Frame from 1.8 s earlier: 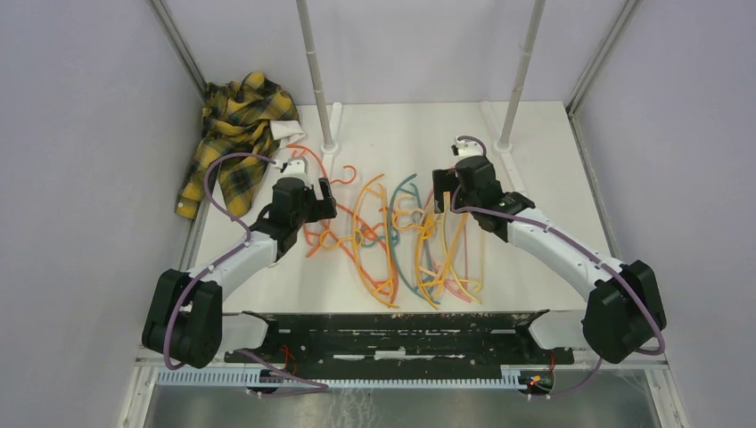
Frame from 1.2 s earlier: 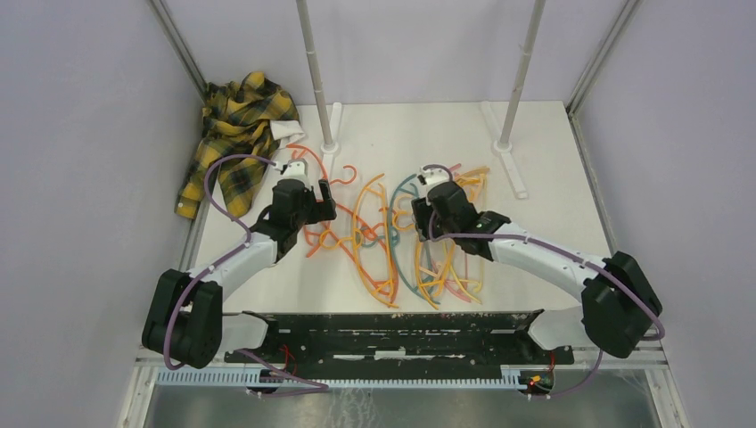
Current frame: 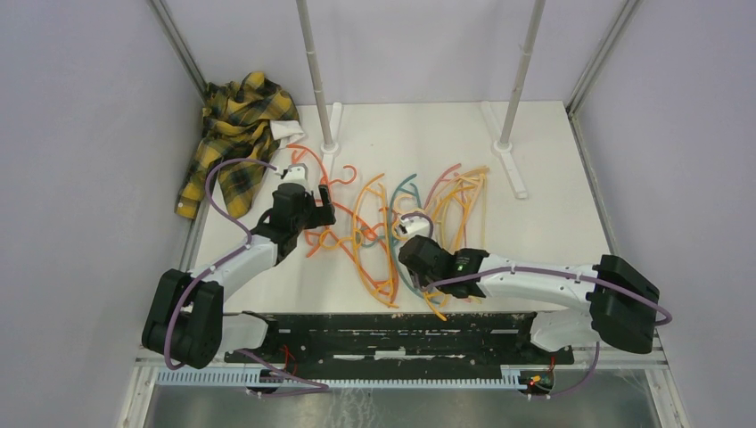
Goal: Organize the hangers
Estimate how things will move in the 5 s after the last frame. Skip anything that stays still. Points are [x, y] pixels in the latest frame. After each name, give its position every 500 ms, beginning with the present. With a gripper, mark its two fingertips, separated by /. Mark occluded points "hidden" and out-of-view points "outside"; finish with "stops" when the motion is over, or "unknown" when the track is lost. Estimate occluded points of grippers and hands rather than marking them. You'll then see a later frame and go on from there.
amber plastic hanger: [439, 236] [438, 238] [425, 236] [394, 150] [397, 60] [399, 45] [403, 37] [410, 32] [416, 37] [415, 42] [412, 45]
robot's right gripper: [413, 271]/[426, 265] [418, 279]/[429, 274] [425, 274]/[425, 274] [389, 198]/[389, 198] [381, 104]/[381, 104] [388, 61]/[388, 61] [386, 52]/[386, 52] [398, 36]/[398, 36] [396, 59]/[408, 73] [418, 124]/[445, 130] [383, 257]/[402, 247]

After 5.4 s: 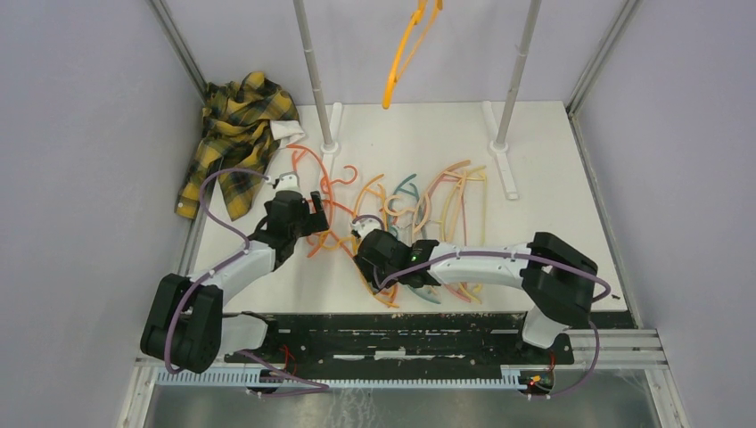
amber plastic hanger: [409, 46] [415, 48] [416, 48] [421, 48] [429, 46] [435, 43] stops
amber plastic hanger: [371, 240] [368, 243] [367, 244] [365, 242] [367, 232] [398, 202] [400, 162] [369, 91] [359, 53] [374, 45] [396, 40]
robot's right gripper: [370, 282]/[386, 270] [366, 286]/[380, 275] [355, 288]/[370, 275] [361, 291]/[369, 284] [371, 279]/[371, 279] [402, 246]/[402, 246] [400, 209]/[400, 209] [367, 128]/[367, 128] [354, 77]/[354, 77] [371, 58]/[371, 58] [393, 54]/[393, 54]

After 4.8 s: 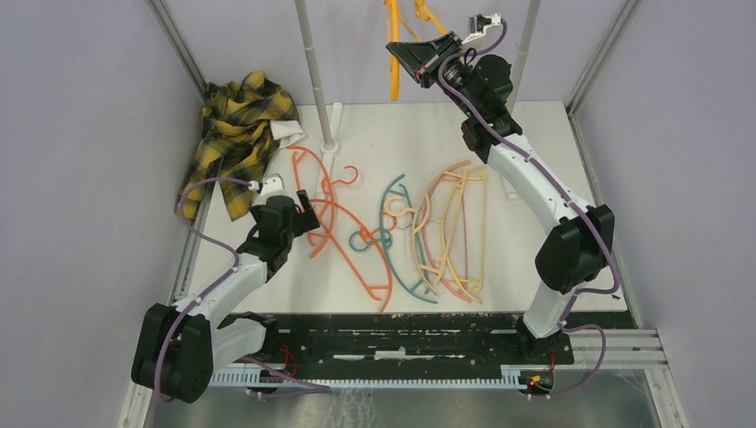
amber plastic hanger: [439, 38] [437, 41] [438, 39] [445, 42] [435, 47] [430, 49] [423, 49] [413, 46] [410, 43] stops
amber plastic hanger: [393, 37] [402, 46] [406, 43] [413, 44] [401, 48] [397, 50] [393, 49] [385, 46] stops
red-orange plastic hanger: [315, 194] [315, 194] [315, 194] [315, 194] [315, 194] [315, 194] [308, 196] [300, 193] [302, 170] [312, 150] [333, 160]
robot's left gripper: [281, 221]/[311, 211] [281, 222]/[311, 212] [283, 225]/[312, 215] [284, 227]/[313, 218] [299, 225]/[323, 219] [315, 222]/[339, 219] [315, 224]/[331, 221] [321, 220]/[321, 220] [321, 192]/[321, 192] [315, 189]/[315, 189] [335, 197]/[335, 197]
robot's right gripper: [391, 46]/[391, 46] [401, 57]/[404, 66] [440, 82]/[459, 92] [440, 165]/[469, 167] [424, 201]/[451, 199] [425, 203]/[453, 201] [428, 203]/[457, 201] [429, 205]/[458, 203] [434, 202]/[463, 201] [437, 203]/[466, 202] [445, 200]/[475, 199]

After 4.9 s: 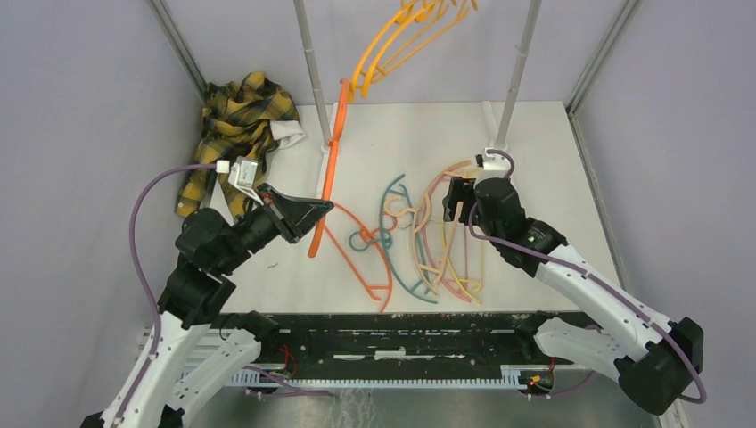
amber plastic hanger: [413, 39] [409, 46] [425, 48] [433, 45] [433, 43] [433, 41] [429, 47] [412, 46] [408, 43] [409, 47] [428, 47]
amber plastic hanger: [387, 40] [390, 47] [410, 45] [413, 43] [416, 40] [418, 40] [392, 47] [390, 47] [390, 44] [391, 48] [398, 48]
red-orange plastic hanger: [331, 163] [349, 139] [344, 89] [356, 63] [354, 51] [359, 54] [367, 79] [353, 56] [365, 47] [377, 51] [384, 50]
robot's left gripper: [332, 200]/[332, 200] [352, 171]/[352, 171] [354, 116]/[354, 116] [362, 82]/[362, 82] [363, 59]/[363, 59] [368, 68]/[368, 68] [374, 92]/[374, 92] [360, 63]/[360, 63] [377, 48]/[377, 48] [384, 62]/[385, 62] [360, 87]/[378, 74]
robot's right gripper: [445, 200]/[475, 199] [451, 198]/[481, 198] [454, 190]/[486, 190] [458, 187]/[491, 186] [457, 183]/[490, 182] [458, 183]/[491, 181] [459, 181]/[493, 181] [456, 181]/[490, 181] [457, 176]/[492, 175] [460, 175]/[495, 174] [462, 176]/[501, 175]

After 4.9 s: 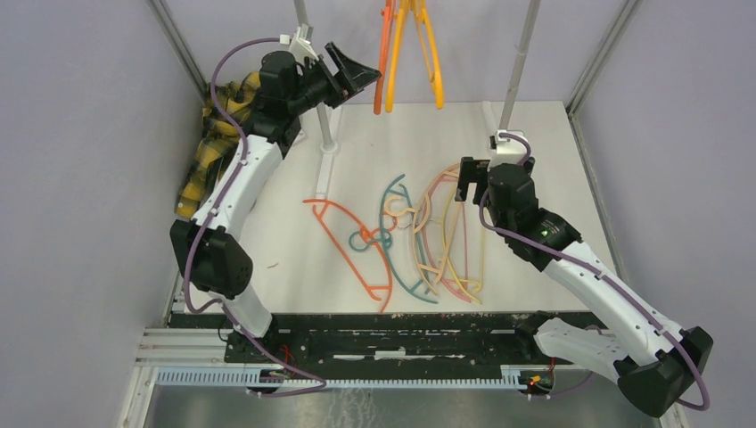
amber plastic hanger: [397, 48] [407, 48] [413, 45] [419, 43] [419, 41] [419, 42] [417, 43] [415, 44] [411, 46] [409, 48] [405, 50]
red-orange plastic hanger: [383, 50] [390, 51] [393, 46] [400, 44] [399, 42] [397, 42] [397, 44] [398, 46] [395, 49] [393, 50] [389, 51]
pale peach hanger: [432, 221] [432, 221] [432, 221] [432, 221] [436, 220] [438, 215] [450, 195] [472, 166] [489, 144] [483, 111] [482, 70]
robot's left gripper: [364, 86]/[380, 74] [336, 144]/[353, 138] [327, 218]/[345, 211] [329, 219]/[347, 212] [329, 222]/[347, 215] [329, 224]/[346, 218] [329, 224]/[346, 218] [330, 215]/[347, 208] [331, 208]/[348, 201] [330, 208]/[348, 202] [330, 199]/[348, 193]
robot's right gripper: [462, 176]/[501, 175] [456, 184]/[493, 182] [436, 218]/[462, 213] [425, 242]/[444, 236] [411, 258]/[425, 253] [423, 255]/[425, 255] [439, 232]/[441, 231] [467, 206]/[469, 206] [478, 180]/[479, 180] [471, 156]/[472, 156] [473, 93]/[474, 94]

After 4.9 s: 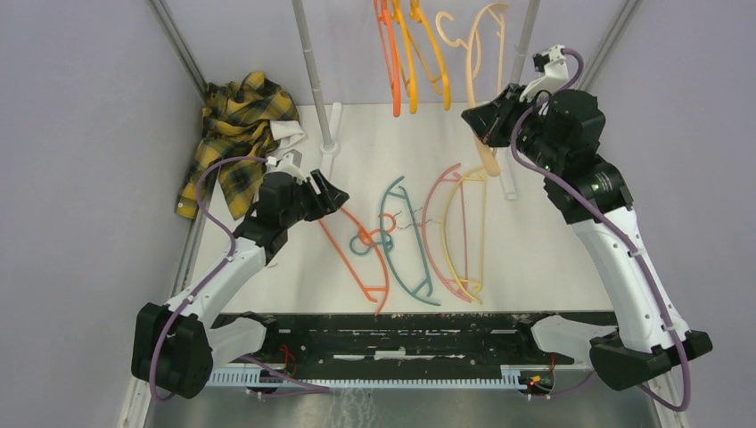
amber plastic hanger: [431, 47] [432, 47] [426, 48] [420, 49] [417, 52] [414, 50] [408, 48] [406, 47] [402, 45] stops
amber plastic hanger: [406, 50] [403, 50] [400, 50] [396, 50] [392, 52] [391, 50] [387, 48] [385, 48] stops
red-orange plastic hanger: [389, 51] [388, 51] [384, 51] [380, 50] [378, 53] [378, 52] [374, 51] stops
pale peach hanger: [482, 76] [483, 54] [473, 48] [464, 49] [450, 54] [438, 52] [424, 50] [427, 51] [429, 50] [424, 49] [421, 48]
robot's left gripper: [330, 201]/[348, 195] [331, 200]/[348, 194] [331, 202]/[349, 196] [332, 203]/[349, 196] [333, 204]/[350, 197] [333, 205]/[351, 198] [332, 205]/[352, 198] [333, 213]/[352, 206] [333, 221]/[352, 214] stops
robot's right gripper: [467, 111]/[468, 111] [470, 65]/[471, 66] [464, 47]/[465, 48] [453, 55]/[453, 56] [435, 70]/[435, 71] [426, 92]/[442, 100] [461, 111]/[489, 112] [422, 220]/[444, 217] [395, 275]/[410, 267] [393, 271]/[400, 267] [386, 256]/[386, 256]

